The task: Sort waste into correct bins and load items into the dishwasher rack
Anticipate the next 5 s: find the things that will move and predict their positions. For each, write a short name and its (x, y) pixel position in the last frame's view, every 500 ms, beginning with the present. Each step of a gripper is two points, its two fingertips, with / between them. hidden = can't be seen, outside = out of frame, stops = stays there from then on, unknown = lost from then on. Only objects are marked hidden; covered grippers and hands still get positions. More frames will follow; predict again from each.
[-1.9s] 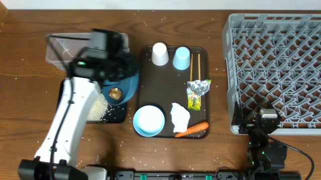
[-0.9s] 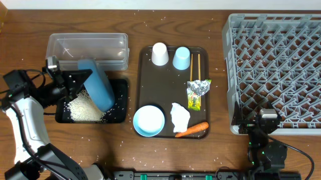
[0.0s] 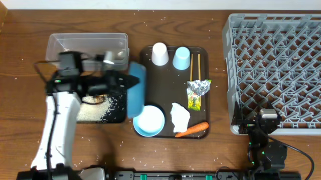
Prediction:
dark blue plate: (136, 89) (150, 82) (156, 81) (161, 82) (164, 82) stops
robot's left gripper: (141, 81)/(142, 81) (171, 84)/(171, 84) (176, 86)/(177, 86) (174, 84)/(179, 86) (166, 92)/(185, 97) (172, 113)/(193, 117) (176, 123)/(200, 127) (182, 122)/(202, 138) (182, 113)/(198, 132) (186, 114)/(196, 133) (193, 120)/(200, 140)

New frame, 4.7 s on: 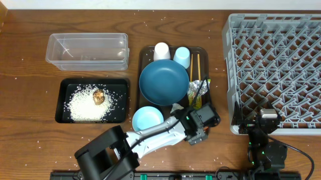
orange carrot: (193, 129) hidden hidden hidden hidden hidden hidden hidden (124, 90) (107, 94) (109, 100)
robot's left gripper: (189, 116)/(198, 135) (193, 120)/(199, 139) (192, 120)/(198, 137) (193, 122)/(197, 136) (194, 124)/(197, 134) (194, 126)/(196, 132) (198, 123)/(201, 128) (190, 103)/(194, 107) (129, 81)/(134, 81) (99, 89)/(104, 87) (99, 97)/(107, 93)

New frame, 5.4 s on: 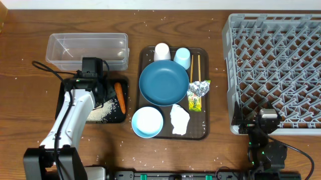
crumpled white napkin: (180, 120) (180, 120) (180, 120) (180, 120) (180, 120) (181, 121) hidden hidden hidden hidden (96, 55)
robot's left gripper: (100, 99)/(108, 94) (129, 97)/(140, 90) (163, 114)/(177, 113) (171, 118)/(185, 114) (172, 124)/(185, 120) (181, 125)/(182, 125) (180, 109)/(181, 109) (121, 59)/(122, 56) (96, 55)/(103, 37) (104, 47)/(117, 30) (171, 99)/(190, 92)

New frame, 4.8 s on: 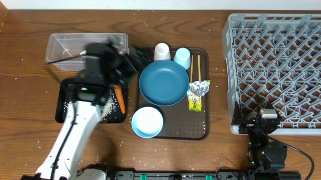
yellow and silver foil wrapper: (198, 94) (198, 94) (198, 94) (198, 94) (198, 94) (198, 94) (204, 91) (210, 89) (187, 68) (110, 38) (94, 41)
robot's left gripper: (145, 70)/(159, 59) (191, 106)/(215, 107) (184, 114)/(205, 106) (186, 111)/(202, 103) (187, 111)/(199, 105) (190, 110)/(195, 107) (192, 109)/(193, 108) (203, 109)/(203, 109) (188, 89)/(188, 89) (103, 52)/(103, 52) (91, 55)/(92, 41)

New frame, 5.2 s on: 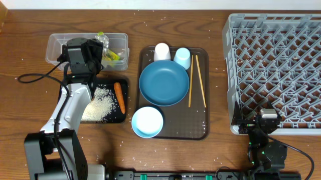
yellow and silver foil wrapper: (106, 48) (107, 56) stops
robot's left gripper: (94, 56)/(95, 40) (102, 63)/(106, 44) (58, 97)/(54, 72) (58, 113)/(57, 87) (57, 118)/(56, 92) stops
robot's right gripper: (237, 102)/(265, 102) (237, 102)/(265, 102) (237, 102)/(265, 102) (237, 102)/(265, 102) (232, 100)/(259, 96) (223, 123)/(230, 103) (218, 83)/(230, 75) (144, 111)/(165, 98) (132, 138)/(150, 121) (129, 139)/(142, 124) (135, 134)/(142, 128)

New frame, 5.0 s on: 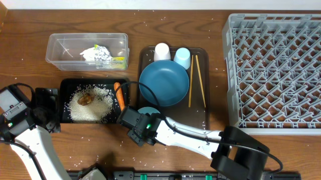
light blue bowl: (147, 122) (149, 121) (148, 120) (146, 115) (179, 85) (231, 41) (248, 29) (264, 30) (276, 32) (270, 36) (277, 37)
robot's right gripper: (135, 134)/(142, 128) (137, 132)/(141, 129) (137, 130)/(137, 130) (132, 128)/(132, 128) (169, 83)/(169, 83) (237, 32)/(237, 32) (245, 29)/(245, 29) (257, 32)/(257, 32) (283, 30)/(283, 30) (267, 35)/(267, 35) (279, 33)/(279, 33)

